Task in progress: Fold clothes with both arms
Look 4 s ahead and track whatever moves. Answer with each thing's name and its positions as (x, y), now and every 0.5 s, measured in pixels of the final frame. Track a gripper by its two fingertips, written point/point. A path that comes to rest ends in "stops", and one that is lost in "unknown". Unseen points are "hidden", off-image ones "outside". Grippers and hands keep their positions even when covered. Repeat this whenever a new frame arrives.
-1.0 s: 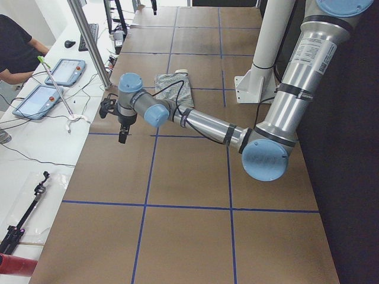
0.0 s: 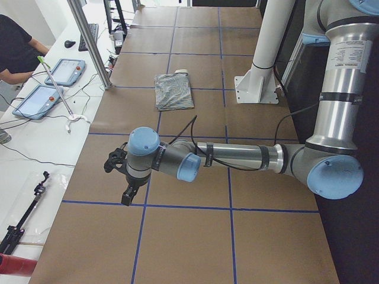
robot's left gripper: (129, 202)/(141, 183) (137, 208)/(144, 187) (143, 206)/(149, 185) (150, 213)/(156, 191) stops

